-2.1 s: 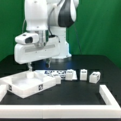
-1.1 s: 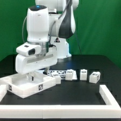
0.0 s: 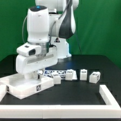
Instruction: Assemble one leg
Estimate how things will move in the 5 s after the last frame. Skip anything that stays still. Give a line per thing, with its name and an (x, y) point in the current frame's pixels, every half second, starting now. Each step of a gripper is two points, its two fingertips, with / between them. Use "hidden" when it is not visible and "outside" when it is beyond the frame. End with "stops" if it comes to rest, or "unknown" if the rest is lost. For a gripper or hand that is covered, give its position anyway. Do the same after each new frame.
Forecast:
white square tabletop: (24, 84) (34, 79) (43, 75) (54, 77) (65, 83) (76, 90) (81, 93) (82, 97) stops
gripper: (38, 78)/(38, 78) (41, 68)/(42, 68) (48, 66)/(49, 65) (67, 76)/(67, 76) (69, 77)/(69, 77) (75, 84)/(75, 83) (75, 86)/(75, 85) (76, 89)/(76, 88) (76, 90)/(75, 87) (74, 81)/(76, 75) (74, 77)/(87, 74)

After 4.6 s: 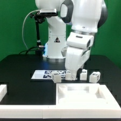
gripper: (74, 79)/(78, 74) (74, 77)/(89, 75) (74, 75)/(91, 76) (82, 71)/(99, 73) (80, 73)/(97, 74) (85, 72)/(101, 74) (83, 71)/(99, 74) (85, 71)/(99, 74) (85, 73)/(100, 76) (88, 75)/(102, 79) (88, 76)/(102, 80)

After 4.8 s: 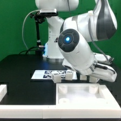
white table leg with tags: (95, 77) (94, 77) (93, 72) (91, 67) (91, 64) (94, 68) (98, 72) (99, 76) (99, 80) (100, 83) (103, 86)
gripper: (88, 75)/(102, 79) (89, 77)/(101, 80) (92, 77)/(98, 79) (85, 65)/(92, 66) (86, 60)/(93, 61) (84, 57)/(93, 56) (92, 59)/(101, 57) (84, 68)/(94, 67) (91, 70)/(101, 69) (93, 74)/(103, 73) (99, 76)/(109, 75)

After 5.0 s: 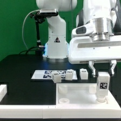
white table leg with tags: (103, 86) (103, 89) (102, 90) (102, 90) (102, 90) (99, 90) (100, 90) (101, 90) (102, 91) stops
gripper: (99, 76)/(109, 75) (99, 80)/(108, 79) (98, 81)/(108, 80) (92, 82)/(113, 81) (86, 83)/(109, 83) (92, 83)/(102, 84) (93, 83)/(102, 85) (96, 82)/(100, 85) (94, 81)/(110, 86) (94, 82)/(116, 85) (94, 86)/(116, 84)

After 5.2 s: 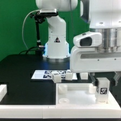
gripper: (97, 85)/(113, 85) (99, 85)/(108, 86) (103, 84)/(107, 87) (96, 86)/(114, 89) (95, 88)/(117, 88) (100, 88)/(109, 89) (99, 87)/(105, 90) (99, 86)/(109, 91) (93, 88)/(115, 90) (93, 89)/(111, 89) (98, 88)/(107, 90)

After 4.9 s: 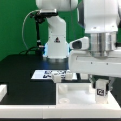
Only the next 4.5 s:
gripper: (97, 88)/(107, 89) (100, 87)/(104, 91) (100, 87)/(106, 92) (93, 88)/(113, 92) (92, 89)/(114, 90) (98, 89)/(107, 91) (101, 88)/(104, 91) (103, 88)/(102, 91) (103, 86)/(102, 94) (105, 74)/(106, 80)

